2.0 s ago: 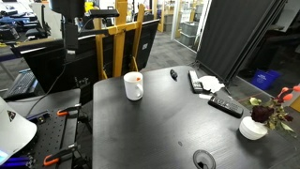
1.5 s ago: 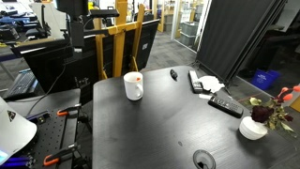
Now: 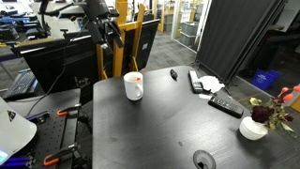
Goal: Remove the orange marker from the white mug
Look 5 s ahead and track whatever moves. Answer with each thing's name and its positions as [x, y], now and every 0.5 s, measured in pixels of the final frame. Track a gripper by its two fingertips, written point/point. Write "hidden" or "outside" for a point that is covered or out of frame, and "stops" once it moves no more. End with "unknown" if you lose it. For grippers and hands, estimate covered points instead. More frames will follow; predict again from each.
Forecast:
gripper: [112, 54]/[121, 47] [113, 58]/[123, 51] [112, 60]/[126, 52] [111, 65]/[127, 57] [117, 66]/[129, 59] [125, 69]/[135, 61] [131, 74]/[139, 68] [135, 76]/[141, 71] [136, 76]/[140, 72] stops

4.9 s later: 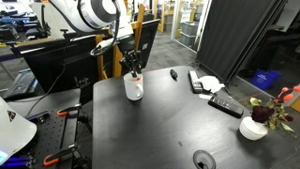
orange marker: [135, 87] [135, 87] [135, 87] [135, 87] [136, 87] [136, 86] [136, 81] [135, 74] [134, 64] [139, 51] [145, 59]
gripper: [135, 76]/[140, 73] [135, 78]/[139, 75] [136, 78]/[140, 75] [135, 79]/[139, 76] [137, 81]/[140, 77] [137, 81]/[140, 78] [137, 80]/[138, 79] [132, 74]/[133, 72] [133, 57]/[134, 55] [136, 41]/[137, 39] [144, 51]/[146, 49]

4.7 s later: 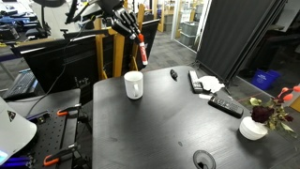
orange marker: [143, 49] [147, 67] [147, 72] [149, 70] [154, 62] [158, 64] [158, 75] [159, 83] [161, 87] [163, 91] [166, 96]
gripper: [140, 42]/[142, 40] [146, 61]/[148, 59] [147, 66]/[149, 63] [149, 63]/[151, 61] [159, 53]/[159, 50] [161, 57]/[160, 55] [163, 69]/[162, 67] [164, 78]/[163, 75] [167, 80]/[165, 78] [170, 86]/[168, 84] [172, 89]/[169, 86]

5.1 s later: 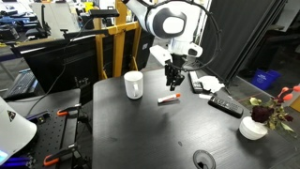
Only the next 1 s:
gripper: [172, 90]/[169, 86] [178, 82]/[169, 72] [175, 59]/[165, 50]

